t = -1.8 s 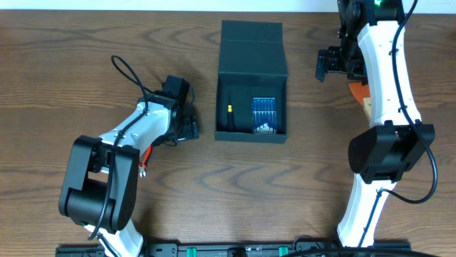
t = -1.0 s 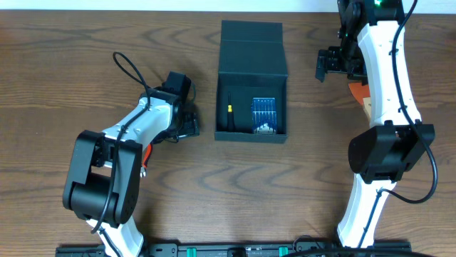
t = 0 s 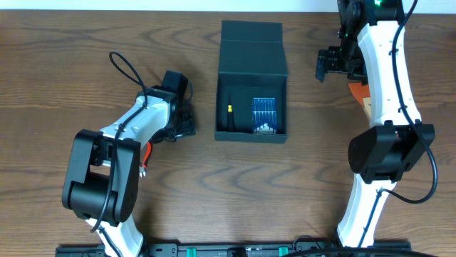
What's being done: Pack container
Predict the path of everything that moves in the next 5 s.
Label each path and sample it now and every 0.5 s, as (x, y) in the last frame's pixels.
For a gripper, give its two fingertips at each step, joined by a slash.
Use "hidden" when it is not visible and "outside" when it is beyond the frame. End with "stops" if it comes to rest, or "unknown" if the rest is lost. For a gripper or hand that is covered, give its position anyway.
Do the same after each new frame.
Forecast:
small hammer with black and orange handle: hidden hidden hidden hidden hidden hidden (170, 84) (216, 74) (246, 86) (250, 95) (252, 100)
left gripper: (163, 119)/(180, 119) (163, 119)/(179, 119) (166, 119)/(175, 119) (167, 121)/(173, 120) (167, 120)/(171, 120) (166, 112)/(170, 112) (166, 96)/(170, 96) (210, 86)/(214, 88) (236, 97)/(240, 100) (241, 104)/(246, 107) (244, 107)/(248, 110)

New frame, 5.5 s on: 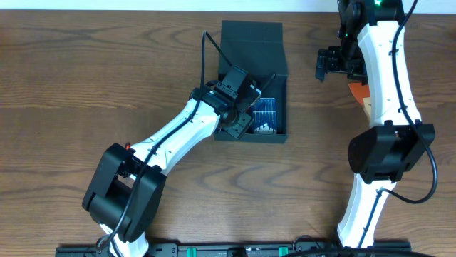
left gripper: (244, 108)/(249, 111) (244, 108)/(249, 111) (243, 107)/(250, 112) (240, 105)/(253, 115) (237, 102)/(255, 114) (201, 74)/(223, 82) (145, 83)/(167, 85) (147, 115)/(168, 118) (139, 136)/(161, 137) (135, 145)/(158, 147) (135, 146)/(158, 150)

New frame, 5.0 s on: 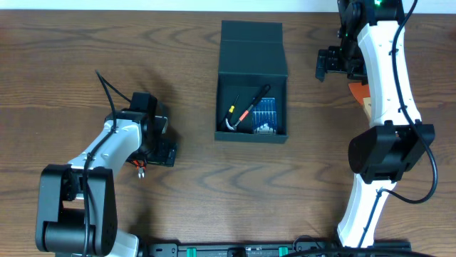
red-handled pliers: (140, 158) (141, 158) (142, 158) (144, 159) (145, 159) (146, 157) (147, 143) (147, 104) (177, 82) (222, 85) (241, 94)
left gripper: (135, 146)/(158, 151) (137, 148)/(156, 153) (139, 149)/(153, 153) (141, 150)/(151, 153) (143, 151)/(150, 153) (143, 148)/(150, 151) (144, 135)/(151, 138) (144, 96)/(152, 98) (175, 75)/(182, 78) (222, 78)/(229, 82) (241, 88)/(248, 93)

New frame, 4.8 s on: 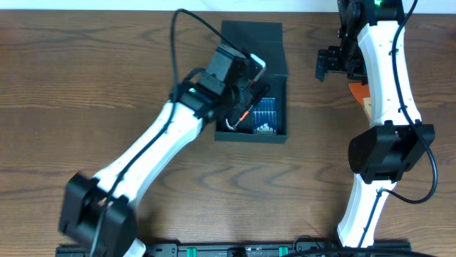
red-handled pliers: (240, 91) (242, 99) (243, 104) stops
left gripper: (241, 85)/(247, 90) (242, 93)/(248, 98) (241, 93)/(248, 98) (233, 68)/(247, 75) (200, 53)/(219, 60) (133, 68)/(150, 69) (123, 71)/(140, 69) stops
right gripper: (329, 69)/(356, 70) (329, 69)/(356, 70) (329, 69)/(356, 70) (329, 69)/(356, 70) (329, 69)/(356, 70) (331, 70)/(358, 70) (360, 71)/(387, 73) (372, 80)/(399, 80) (361, 92)/(388, 91) (349, 104)/(376, 101) (347, 109)/(372, 108)

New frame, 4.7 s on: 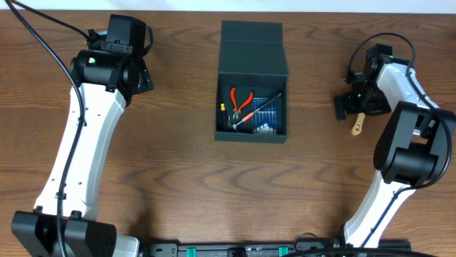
orange scraper with wooden handle: (365, 106) (365, 105) (365, 105) (365, 105) (367, 105) (367, 104) (359, 86) (321, 54) (257, 68) (248, 85) (250, 100)
right gripper: (345, 109)/(371, 105) (349, 109)/(373, 109) (353, 109)/(375, 114) (359, 110)/(370, 114) (362, 110)/(369, 113) (363, 109)/(368, 112) (355, 92)/(362, 92) (321, 61)/(328, 59) (263, 77)/(268, 71) (254, 94)/(258, 88) (256, 108)/(260, 103)

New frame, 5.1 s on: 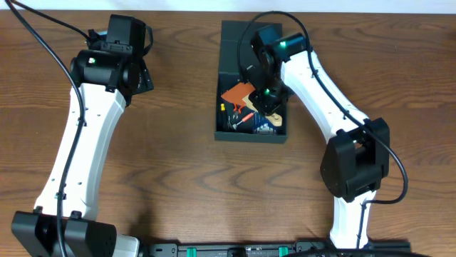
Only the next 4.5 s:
orange scraper with wooden handle: (251, 103) (249, 107) (247, 111) stops
left gripper: (123, 71)/(140, 69) (123, 71)/(140, 69) (123, 71)/(140, 69) (123, 71)/(140, 69) (124, 70)/(140, 67) (130, 65)/(144, 63) (153, 51)/(160, 50) (177, 42)/(179, 43) (180, 52)/(181, 54) (191, 60)/(191, 62)
right gripper: (256, 111)/(261, 106) (255, 110)/(262, 102) (254, 109)/(264, 99) (260, 79)/(272, 69) (300, 53)/(313, 47) (342, 46)/(355, 45) (348, 49)/(355, 50) (334, 59)/(337, 61) (317, 77)/(318, 79) (311, 74)/(312, 76)

